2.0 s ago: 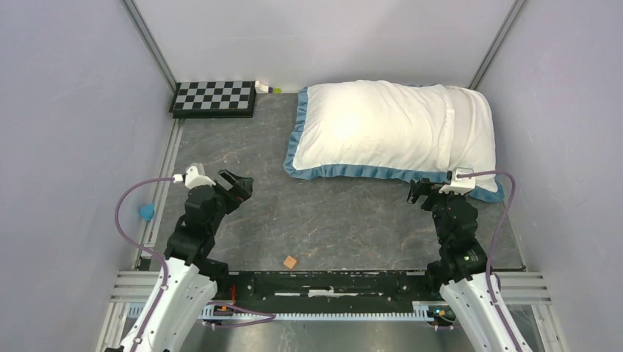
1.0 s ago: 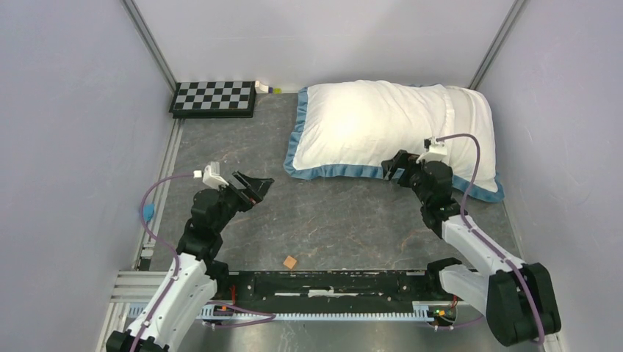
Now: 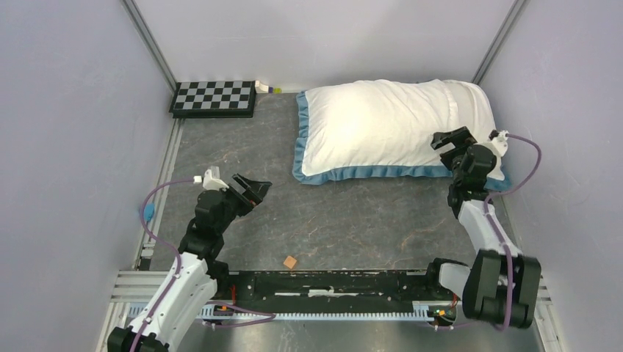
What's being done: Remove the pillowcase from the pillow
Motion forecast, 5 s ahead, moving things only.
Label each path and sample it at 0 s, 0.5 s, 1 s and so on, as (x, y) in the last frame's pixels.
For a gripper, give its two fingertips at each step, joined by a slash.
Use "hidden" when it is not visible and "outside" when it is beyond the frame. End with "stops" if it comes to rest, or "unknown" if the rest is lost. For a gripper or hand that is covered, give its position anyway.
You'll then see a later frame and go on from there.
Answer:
white pillow: (399, 128) (398, 128) (389, 125) (317, 145) stops
blue-trimmed pillowcase: (397, 132) (397, 132) (388, 129) (315, 149) stops
robot's left gripper: (256, 195)/(270, 184) (258, 196)/(272, 185) (257, 195)/(271, 184) (262, 194)/(275, 185) (291, 176)/(309, 174) (310, 158)/(335, 162) (325, 155)/(350, 159) (328, 170)/(353, 167) (329, 171)/(354, 165) (337, 168)/(337, 168) (331, 159)/(331, 159)
robot's right gripper: (437, 134)/(453, 152) (448, 123)/(472, 137) (411, 121)/(428, 125) (341, 134)/(365, 125) (368, 138)/(396, 134) (371, 154)/(398, 157) (379, 163)/(406, 168) (365, 147)/(390, 156) (382, 168)/(406, 179) (387, 184)/(401, 190) (388, 192)/(399, 196)

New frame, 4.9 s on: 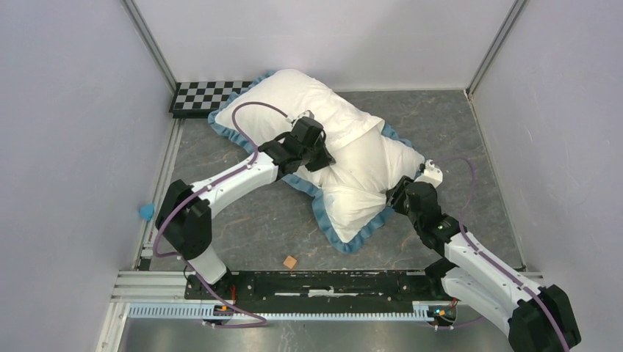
robot's left gripper: (332, 161)/(332, 161) (323, 158)/(323, 158) (311, 163)/(328, 159) (329, 188)/(356, 189) (318, 184)/(345, 177) (336, 180)/(336, 180) (334, 170)/(334, 170) (334, 162)/(334, 162) (324, 162)/(324, 162) (328, 166)/(328, 166) (328, 169)/(328, 169)
robot's right gripper: (389, 192)/(400, 196) (380, 193)/(389, 195) (382, 193)/(382, 193) (380, 194)/(380, 194) (379, 195)/(379, 195) (380, 195)/(380, 195) (380, 195)/(380, 195) (380, 194)/(380, 194) (370, 195)/(384, 189) (349, 196)/(363, 177) (327, 223)/(331, 203)

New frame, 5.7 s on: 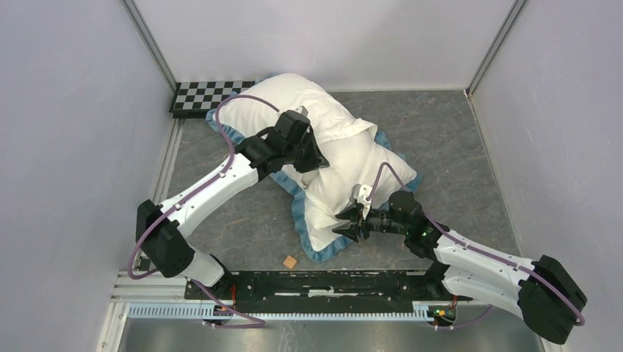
robot's left gripper: (327, 163)/(327, 163) (321, 158)/(321, 158) (303, 141)/(303, 141) (299, 137)/(299, 137) (321, 165)/(321, 165) (329, 167)/(329, 167) (328, 167)/(328, 167) (329, 161)/(329, 161) (327, 146)/(327, 146) (320, 146)/(320, 146) (312, 184)/(312, 184)
robot's right gripper: (332, 231)/(335, 219) (333, 226)/(338, 216) (342, 225)/(349, 217) (348, 217)/(357, 205) (340, 208)/(348, 186) (323, 219)/(324, 196) (326, 223)/(327, 217) (332, 225)/(332, 225) (332, 225)/(332, 225) (345, 214)/(349, 210) (357, 209)/(374, 199)

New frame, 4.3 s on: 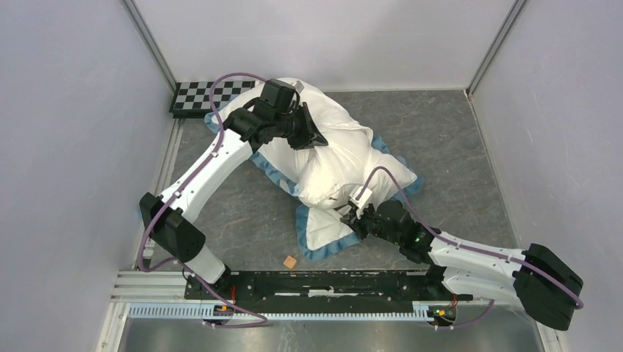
white pillow: (308, 144) (307, 152) (303, 155) (301, 158) (301, 158) (301, 158) (302, 158) (303, 159) (304, 158) (297, 167) (295, 179)
blue-trimmed pillowcase: (309, 156) (308, 158) (305, 163) (304, 165) (304, 165) (304, 165) (304, 167) (305, 167) (304, 166) (293, 172) (288, 182)
robot's left gripper: (326, 142)/(326, 142) (312, 166)/(312, 166) (315, 183)/(315, 183) (314, 184)/(314, 184) (313, 184)/(313, 184) (311, 183)/(311, 183) (296, 179)/(296, 179) (293, 180)/(293, 180) (307, 186)/(307, 186) (337, 195)/(339, 196) (310, 179)/(329, 188)
robot's right gripper: (340, 220)/(340, 220) (349, 218)/(361, 207) (363, 197)/(390, 188) (360, 186)/(387, 179) (356, 178)/(384, 171) (385, 180)/(393, 179) (406, 187)/(406, 187) (394, 192)/(394, 192) (378, 178)/(379, 178) (360, 123)/(375, 121) (383, 138)/(408, 137)

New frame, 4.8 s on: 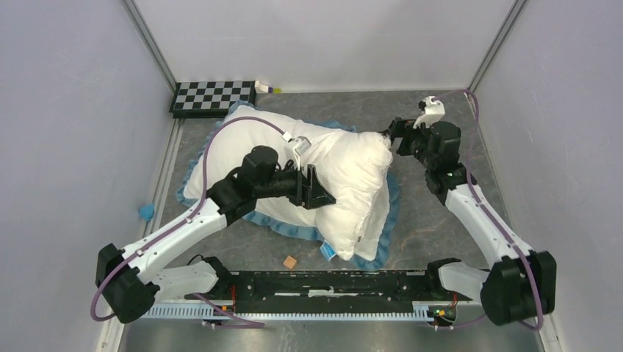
white pillow: (295, 178) (296, 181) (296, 184) (298, 186) (305, 181) (310, 175) (310, 170) (313, 156) stops
blue-trimmed pillowcase: (288, 181) (288, 184) (287, 188) (287, 190) (287, 186) (284, 182) (275, 178) (280, 170) stops
robot's left gripper: (322, 193)/(335, 199) (285, 162)/(310, 171) (302, 167)/(329, 179) (317, 170)/(338, 182) (307, 169)/(308, 169) (274, 166)/(274, 166) (264, 159)/(264, 159) (271, 168)/(294, 173) (317, 227)/(333, 234) (336, 223)/(356, 225) (345, 208)/(345, 208)
robot's right gripper: (376, 134)/(401, 132) (383, 157)/(409, 153) (375, 189)/(397, 187) (367, 206)/(381, 205) (377, 198)/(377, 198) (410, 179)/(410, 179) (406, 163)/(406, 163) (390, 132)/(390, 132) (385, 124)/(385, 124) (386, 125)/(386, 125) (387, 131)/(387, 131)

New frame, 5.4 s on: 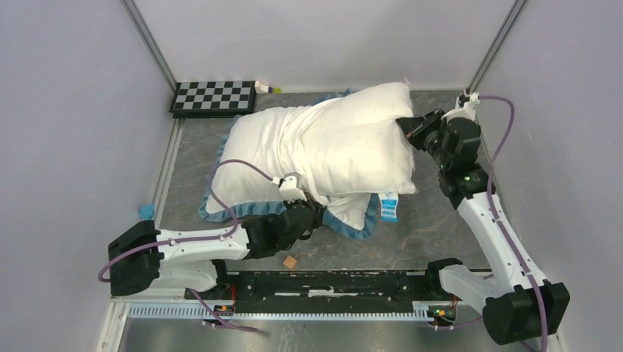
white pillow: (318, 147) (328, 137) (318, 147) (311, 162) (315, 160) (319, 156) (327, 158) (335, 159) (342, 155) (349, 150) (353, 146)
blue-trimmed pillowcase: (277, 165) (280, 150) (275, 134) (279, 115) (280, 118) (279, 127) (276, 147) (272, 166) (276, 155) (280, 141) (283, 131)
robot's left gripper: (324, 205)/(324, 205) (276, 188)/(276, 188) (272, 153)/(272, 153) (303, 145)/(303, 145) (319, 135)/(319, 135) (288, 118)/(288, 118) (263, 114)/(263, 114) (268, 96)/(268, 96) (265, 108)/(294, 106) (287, 168)/(309, 164) (309, 187)/(330, 183)
robot's right gripper: (402, 119)/(402, 119) (428, 109)/(428, 109) (418, 110)/(446, 112) (352, 141)/(370, 120) (318, 189)/(338, 165) (364, 162)/(364, 162) (385, 126)/(385, 126) (381, 118)/(384, 117) (398, 114)/(428, 110) (386, 155)/(411, 153) (377, 184)/(398, 183)

